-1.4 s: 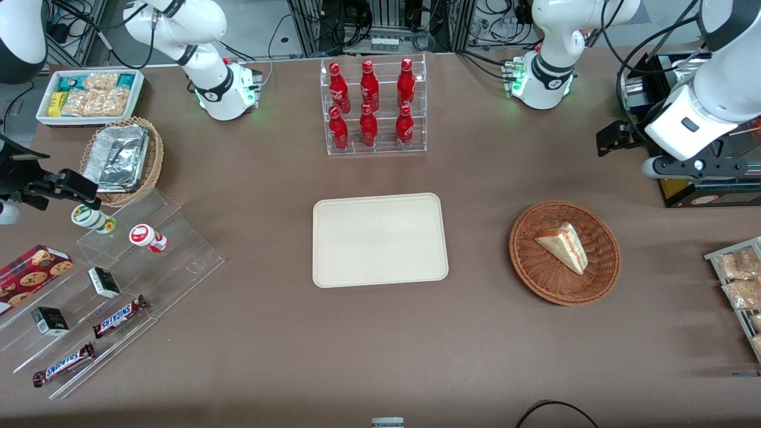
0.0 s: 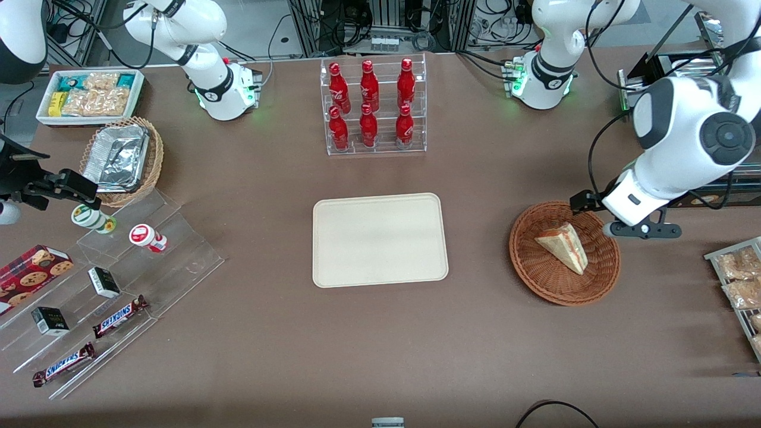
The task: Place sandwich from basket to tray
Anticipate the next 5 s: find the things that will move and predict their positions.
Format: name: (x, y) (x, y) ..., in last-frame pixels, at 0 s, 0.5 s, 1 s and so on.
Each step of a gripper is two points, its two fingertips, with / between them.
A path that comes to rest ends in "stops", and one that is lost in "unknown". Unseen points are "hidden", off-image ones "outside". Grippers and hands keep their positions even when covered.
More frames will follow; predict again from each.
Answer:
triangular sandwich: (565, 246) (565, 246) (565, 246) (565, 246) (565, 246) (565, 246) (553, 244) (536, 242) (503, 239) (451, 236) (399, 233)
gripper: (576, 212)/(615, 213) (564, 224)/(599, 221) (564, 237)/(591, 220) (565, 245)/(584, 221) (560, 250)/(577, 226) (558, 251)/(574, 228) (562, 243)/(567, 234) (553, 234)/(557, 231) (496, 226)/(501, 224) (432, 218)/(437, 217) (390, 215)/(395, 214)

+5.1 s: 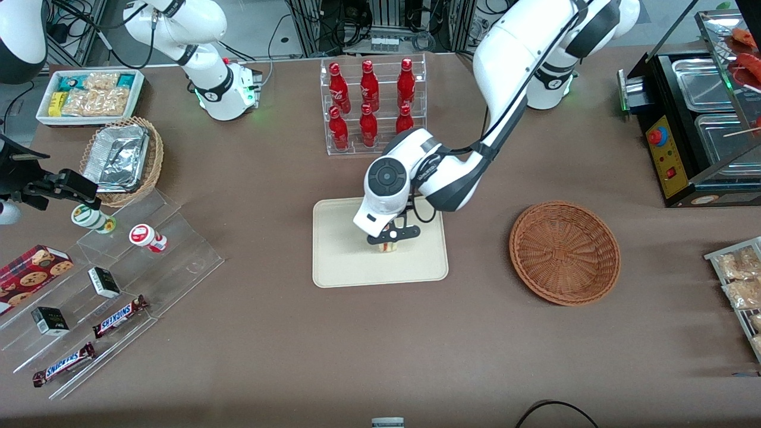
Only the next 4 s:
gripper: (385, 216)/(390, 215) (384, 227)/(390, 226) (386, 230)/(391, 229) (379, 233)/(395, 229) (370, 231)/(402, 221) (396, 222)/(432, 214) (465, 226)/(504, 223) (541, 207)/(585, 210) (584, 173)/(630, 176)

